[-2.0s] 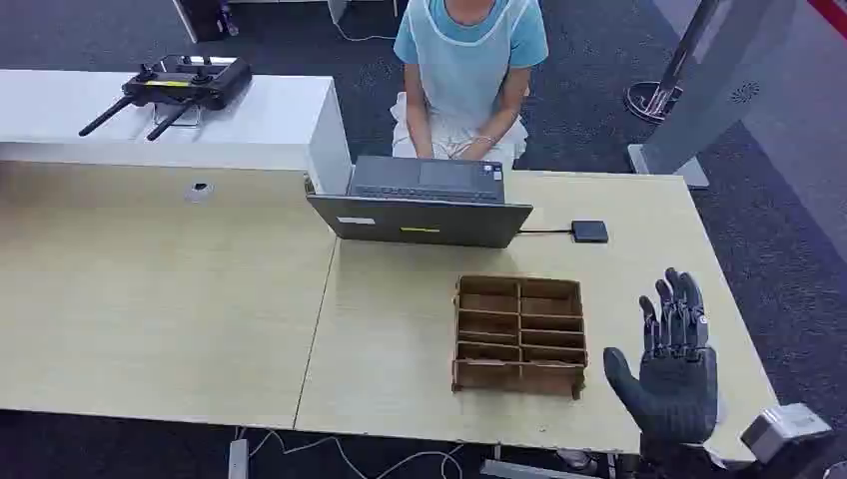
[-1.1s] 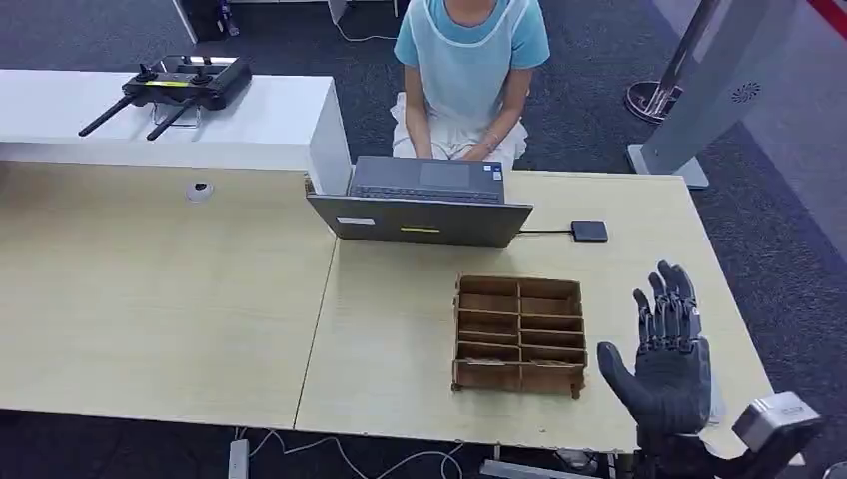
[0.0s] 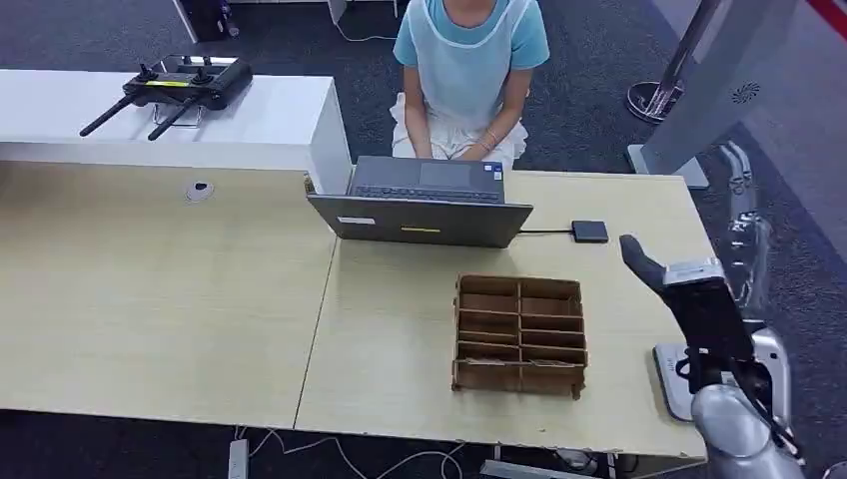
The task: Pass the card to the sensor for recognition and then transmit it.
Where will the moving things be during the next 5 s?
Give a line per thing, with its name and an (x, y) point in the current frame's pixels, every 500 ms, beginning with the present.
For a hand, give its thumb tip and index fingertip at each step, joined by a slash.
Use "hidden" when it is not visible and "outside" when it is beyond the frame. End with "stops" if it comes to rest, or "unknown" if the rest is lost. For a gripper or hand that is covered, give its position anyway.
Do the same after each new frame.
tan printed card: hidden hidden hidden (517, 118) (595, 80) (607, 112) (598, 113) (595, 104) (592, 103) (624, 153) (669, 258)
black robot hand: (626, 238)/(724, 147) (688, 159)/(721, 25) (655, 103)/(699, 0) (641, 103)/(671, 0) (629, 116)/(657, 17) (611, 134)/(623, 41) (600, 122)/(607, 65) (600, 111)/(601, 85) (606, 109)/(609, 90) (645, 155)/(653, 137) (691, 256)/(699, 240)
human hand: (455, 163)/(450, 172) (455, 163)/(450, 172) (455, 163)/(450, 172) (505, 127)/(497, 138) (587, 73)/(601, 58) (597, 99)/(609, 100) (596, 106)/(605, 114) (588, 109)/(595, 120) (549, 157)/(549, 168) (531, 181)/(527, 192) (529, 184)/(525, 196)

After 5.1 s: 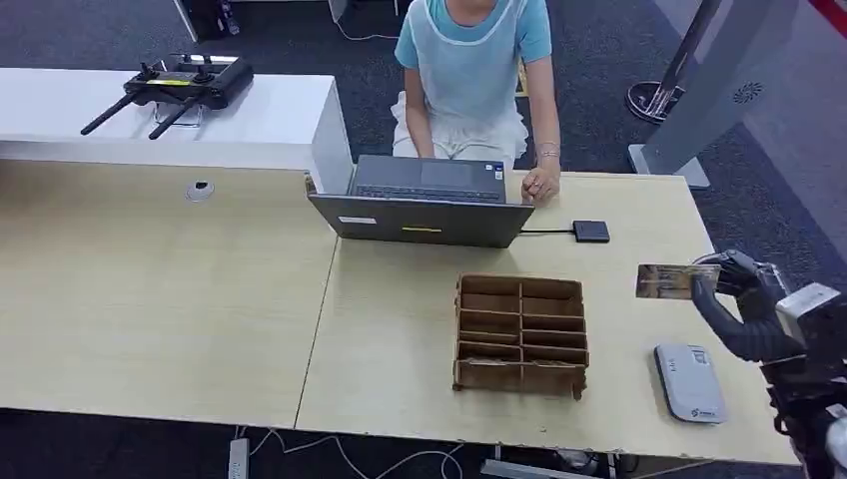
tan printed card: (676, 282) (683, 371) (693, 374) (722, 380) (740, 384) (736, 390) (730, 382) (726, 379) (723, 383) stops
black robot hand: (699, 279)/(705, 265) (708, 367)/(705, 344) (715, 373)/(715, 353) (744, 383)/(746, 364) (762, 385)/(767, 371) (755, 391)/(764, 379) (748, 385)/(759, 376) (743, 383)/(755, 375) (740, 386)/(753, 378) stops

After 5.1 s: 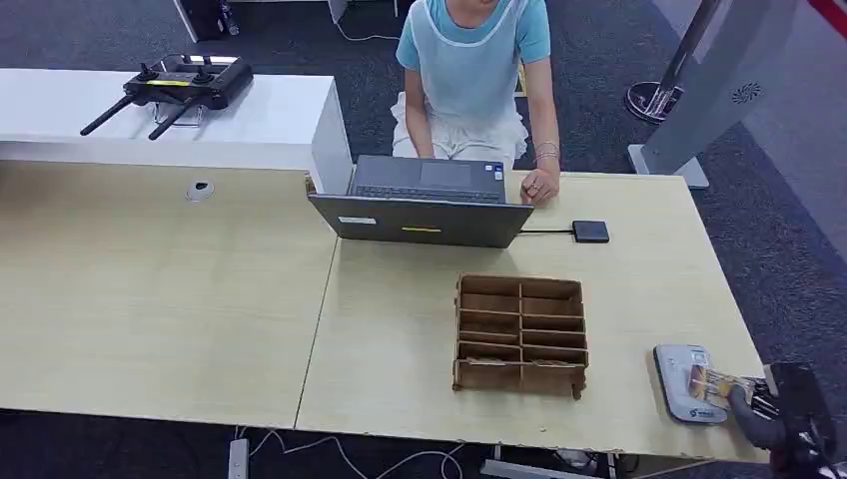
tan printed card: (721, 388) (736, 348) (751, 308) (767, 200) (733, 96) (661, 67) (614, 80) (590, 97) (579, 111) stops
black robot hand: (736, 389)/(749, 381) (753, 350)/(765, 339) (771, 311)/(781, 297) (785, 209)/(793, 190) (743, 106)/(751, 84) (664, 77)/(673, 54) (616, 89)/(621, 67) (592, 106)/(594, 85) (586, 120)/(583, 98) (583, 130)/(571, 81) (574, 133)/(581, 37)
human hand: (527, 187)/(523, 198) (527, 187)/(523, 198) (527, 187)/(523, 198) (526, 187)/(522, 198) (525, 187)/(521, 198) (526, 187)/(522, 198) (527, 187)/(523, 198) (531, 179)/(529, 191) (558, 131)/(563, 147) (566, 119)/(563, 136) (562, 115)/(562, 129)

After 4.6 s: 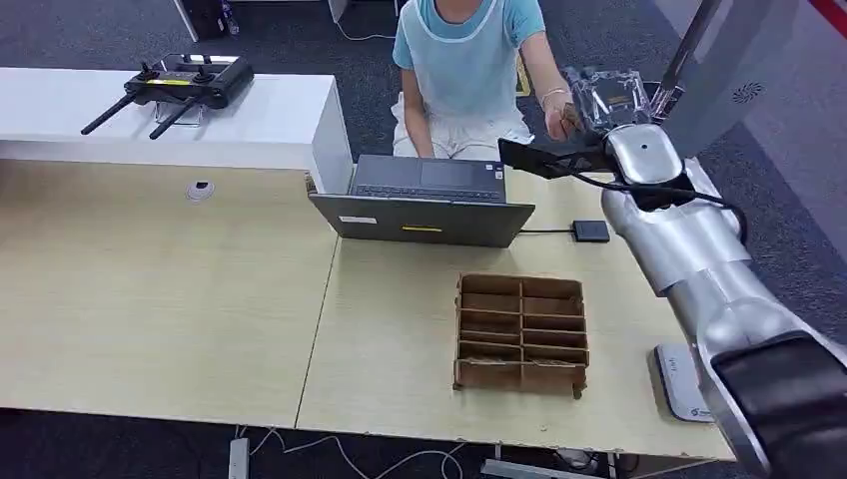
tan printed card: (573, 116) (574, 112) (551, 177) (544, 183) (538, 189) (532, 195) (531, 196) stops
black robot hand: (582, 132)/(569, 75) (572, 134)/(584, 28) (614, 134)/(701, 82) (650, 206)/(727, 160) (686, 278)/(752, 237) (721, 351)/(777, 315) (681, 370)/(736, 319) (640, 390)/(696, 323) (602, 406)/(655, 327) (577, 406)/(616, 326) (563, 402)/(596, 324)
human hand: (566, 119)/(561, 135) (561, 114)/(562, 127) (557, 172)/(547, 187) (552, 180)/(543, 192) (547, 187)/(539, 198) (543, 195)/(535, 204) (540, 195)/(534, 205) (538, 196)/(533, 207) stops

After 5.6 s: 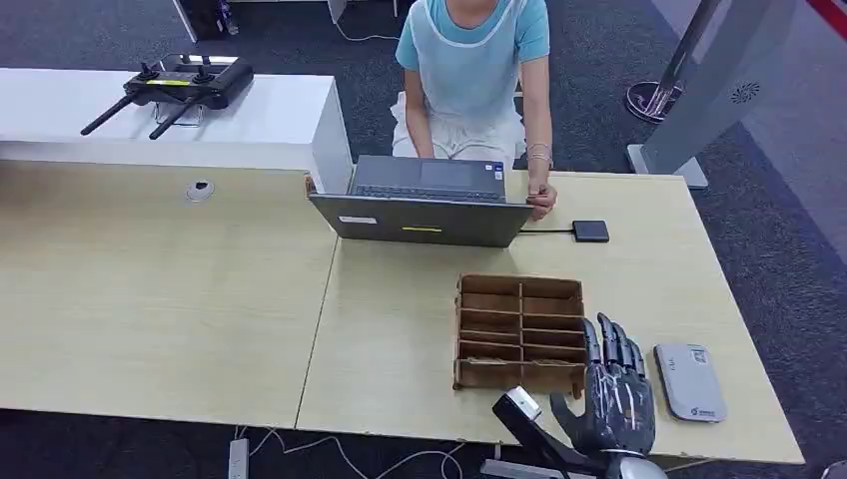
yellow-brown card: (551, 364) (551, 364) (551, 364) (551, 364) (551, 364) (551, 364) (551, 364) (551, 352) (550, 344) (556, 336) (568, 331)
black robot hand: (556, 394)/(586, 320) (551, 391)/(575, 328) (548, 389)/(565, 336) (546, 387)/(559, 341) (545, 385)/(555, 346) (548, 381)/(559, 348) (558, 373)/(561, 353) (561, 363)/(562, 349) (560, 354)/(562, 340) (566, 347)/(568, 333) (580, 343)/(582, 328)

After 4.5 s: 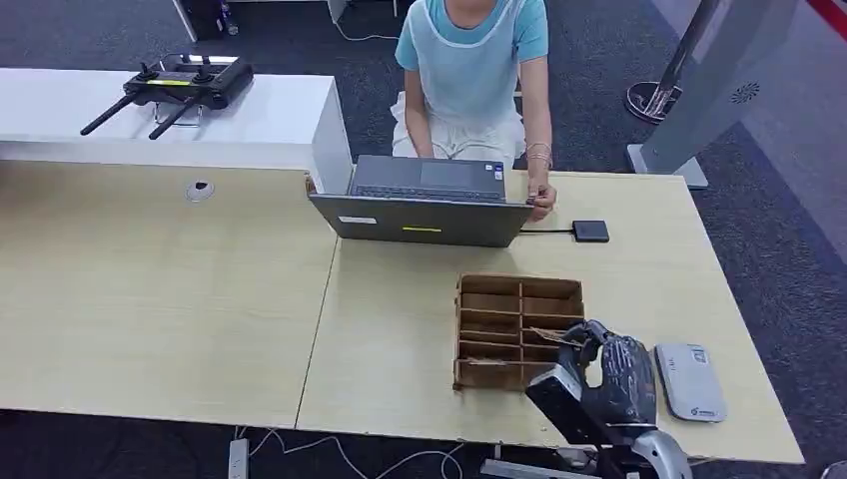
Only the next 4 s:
yellow-brown card: (556, 336) (568, 331) (593, 291) (642, 188) (623, 115) (575, 96) (556, 100) (547, 103) (548, 106)
black robot hand: (566, 347)/(568, 333) (580, 343)/(582, 328) (603, 306)/(605, 291) (650, 198)/(650, 185) (624, 125)/(624, 108) (578, 107)/(576, 88) (561, 111)/(560, 92) (554, 114)/(552, 96) (548, 125)/(567, 63)
human hand: (532, 198)/(532, 209) (532, 198)/(532, 209) (532, 198)/(532, 209) (532, 198)/(532, 209) (532, 198)/(532, 209) (530, 188)/(531, 200) (539, 144)/(535, 161) (545, 119)/(537, 143) (548, 108)/(552, 129)

